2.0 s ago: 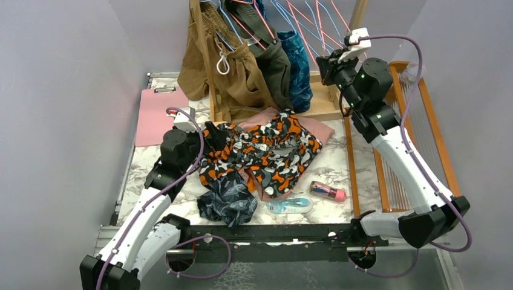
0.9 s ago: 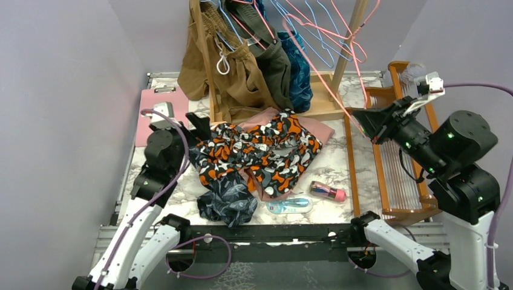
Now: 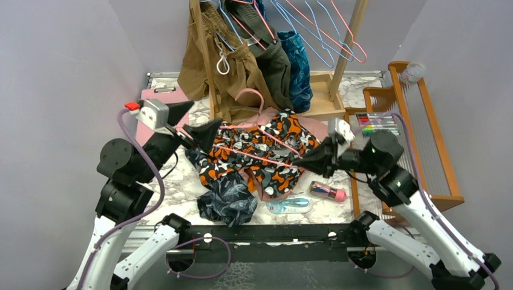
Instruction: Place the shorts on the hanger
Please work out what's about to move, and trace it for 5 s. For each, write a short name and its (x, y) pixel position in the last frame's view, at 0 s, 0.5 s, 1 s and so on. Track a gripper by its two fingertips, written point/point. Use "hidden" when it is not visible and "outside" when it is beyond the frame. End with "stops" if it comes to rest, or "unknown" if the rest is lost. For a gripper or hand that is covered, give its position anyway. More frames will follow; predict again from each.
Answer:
pink wire hanger: (250, 139) (261, 152) (261, 154) (260, 156) (258, 158) (260, 155) (259, 153) (256, 150) (250, 143) (249, 146) (256, 154)
robot's left gripper: (195, 101)/(221, 117) (230, 121)/(244, 153) (243, 128)/(251, 155) (248, 142)/(251, 153) (250, 149)/(250, 150) (250, 146)/(250, 146) (248, 143)/(248, 144) (246, 141)/(246, 142) (237, 136)/(238, 136) (234, 140)/(234, 140) (248, 146)/(249, 147)
robot's right gripper: (293, 161)/(293, 161) (302, 171)/(302, 171) (300, 172)/(300, 172) (297, 174)/(297, 174) (298, 175)/(298, 174) (300, 177)/(302, 162) (300, 176)/(304, 155) (301, 176)/(305, 155) (304, 172)/(309, 150) (305, 160)/(311, 136) (269, 151)/(270, 133)

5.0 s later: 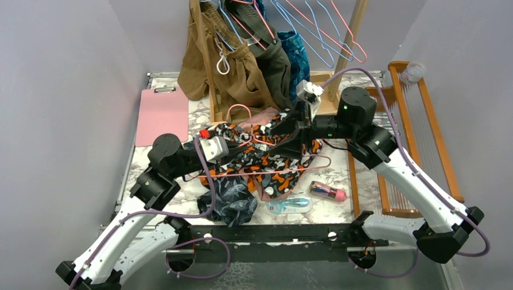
pink wire hanger: (256, 154) (263, 154) (267, 157) (269, 157) (269, 158) (295, 157) (313, 161) (311, 162) (310, 163) (306, 159) (300, 150)
robot's left gripper: (248, 146)/(249, 147) (256, 147)/(256, 147) (261, 150)/(261, 150) (262, 149)/(262, 150) (263, 149)/(264, 151) (224, 125)/(244, 150) (218, 131)/(242, 137) (202, 133)/(221, 128) (212, 133)/(224, 130) (221, 132)/(227, 131) (222, 129)/(223, 129)
robot's right gripper: (269, 151)/(270, 133) (260, 146)/(259, 138) (261, 147)/(261, 143) (260, 148)/(260, 143) (258, 145)/(258, 145) (298, 136)/(298, 136) (308, 146)/(308, 146) (307, 147)/(307, 147) (306, 147)/(306, 147) (303, 148)/(303, 147) (295, 135)/(295, 135)

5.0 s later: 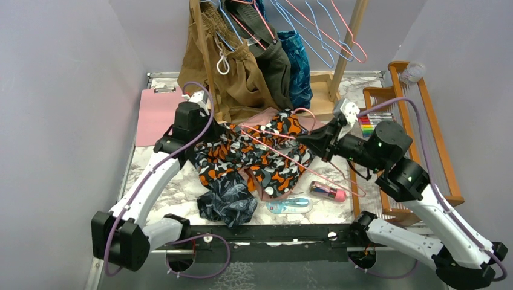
pink wire hanger: (301, 151) (286, 144) (277, 142) (267, 142) (254, 142) (243, 141) (241, 137) (237, 133) (237, 121) (265, 91) (282, 100)
orange camouflage shorts: (258, 154) (256, 153) (256, 153) (255, 153) (254, 153) (253, 153) (251, 151) (242, 147) (233, 134) (226, 95) (238, 112)
robot's left gripper: (223, 130)/(223, 130) (220, 123)/(220, 123) (221, 126)/(221, 126) (223, 122)/(223, 122) (225, 123)/(225, 123) (226, 126)/(227, 126) (229, 119)/(229, 119) (222, 112)/(240, 113) (191, 91)/(214, 98) (131, 77)/(161, 85) (127, 71)/(158, 79)
robot's right gripper: (296, 136)/(296, 136) (282, 133)/(282, 133) (273, 131)/(273, 131) (256, 133)/(256, 132) (236, 131)/(236, 131) (230, 125)/(230, 125) (229, 119)/(229, 119) (228, 113)/(228, 113) (229, 108)/(229, 108) (296, 77)/(296, 77) (309, 81)/(309, 81)

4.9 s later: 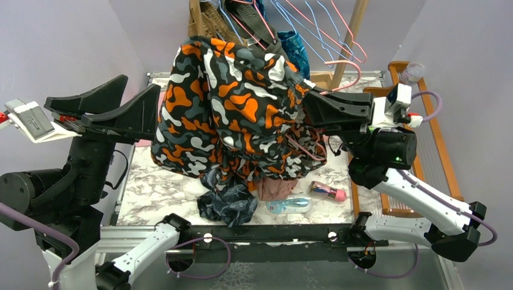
pink wire hanger: (281, 98) (292, 119) (308, 147) (301, 166) (296, 172) (293, 174) (291, 175) (291, 175) (290, 176) (288, 175) (277, 171)
orange camouflage shorts: (236, 111) (252, 126) (275, 151) (274, 169) (272, 176) (271, 176) (270, 178) (269, 179) (269, 179) (268, 181) (263, 181)
robot's left gripper: (127, 73)/(157, 82) (155, 63)/(186, 75) (233, 70)/(252, 96) (266, 127)/(271, 162) (278, 138)/(280, 171) (282, 152)/(282, 185) (276, 155)/(277, 179) (280, 160)/(280, 180) (282, 162)/(282, 186) (283, 175)/(283, 178) (280, 174)/(280, 174)
robot's right gripper: (303, 86)/(303, 85) (314, 108)/(314, 108) (319, 133)/(319, 133) (306, 153)/(306, 153) (295, 161)/(295, 161) (289, 165)/(289, 165) (288, 168)/(288, 168) (287, 168)/(287, 168) (285, 168)/(285, 168) (284, 169)/(284, 169) (286, 178)/(287, 161)

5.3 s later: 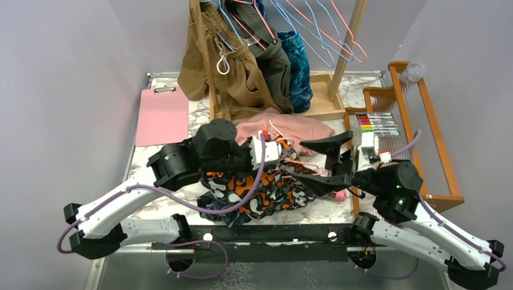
pink wire hanger: (271, 168) (262, 160) (254, 153) (245, 145) (244, 145) (245, 151) (250, 159) (253, 161) (257, 162) (264, 163) (269, 147)
orange camouflage shorts: (260, 180) (255, 178) (250, 176) (245, 174) (245, 174) (248, 175) (253, 177) (255, 177) (258, 177) (263, 175) (274, 158)
robot's left gripper: (271, 166)/(271, 166) (233, 149)/(234, 150) (231, 144)/(231, 145) (234, 147)/(235, 147) (233, 146)/(233, 147) (230, 153)/(230, 153) (236, 165)/(237, 165) (238, 165)/(238, 166) (241, 165)/(241, 165) (250, 167)/(250, 167) (265, 152)/(265, 153)
robot's right gripper: (293, 172)/(299, 142) (306, 143)/(324, 125) (295, 149)/(314, 140) (295, 154)/(310, 152) (295, 154)/(299, 154) (308, 138)/(308, 138) (313, 137)/(313, 137) (319, 136)/(319, 136) (323, 134)/(323, 134) (322, 130)/(322, 130) (296, 91)/(296, 91)

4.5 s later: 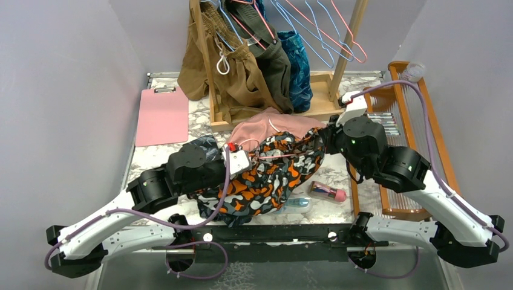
pink wire hanger: (265, 163) (269, 147) (276, 123) (281, 108) (282, 124) (282, 135) (284, 141) (287, 148) (285, 147) (283, 145) (280, 146)
orange camouflage shorts: (263, 175) (274, 158) (284, 132) (287, 118) (284, 137) (285, 147) (287, 156) (290, 165) (287, 162) (283, 159) (279, 158)
robot's left gripper: (250, 167)/(250, 167) (265, 152)/(265, 152) (271, 131)/(271, 131) (269, 127)/(270, 127) (270, 120)/(271, 120) (274, 138)/(274, 138) (274, 152)/(275, 153) (279, 155)/(280, 156) (281, 148)/(281, 149) (277, 135)/(277, 136) (275, 140)/(275, 140)
robot's right gripper: (322, 130)/(322, 130) (296, 90)/(296, 90) (263, 99)/(263, 99) (275, 109)/(275, 109) (293, 105)/(293, 105) (276, 127)/(276, 127) (285, 138)/(285, 138) (305, 130)/(305, 130) (304, 122)/(304, 122) (288, 128)/(288, 128) (272, 149)/(285, 136)

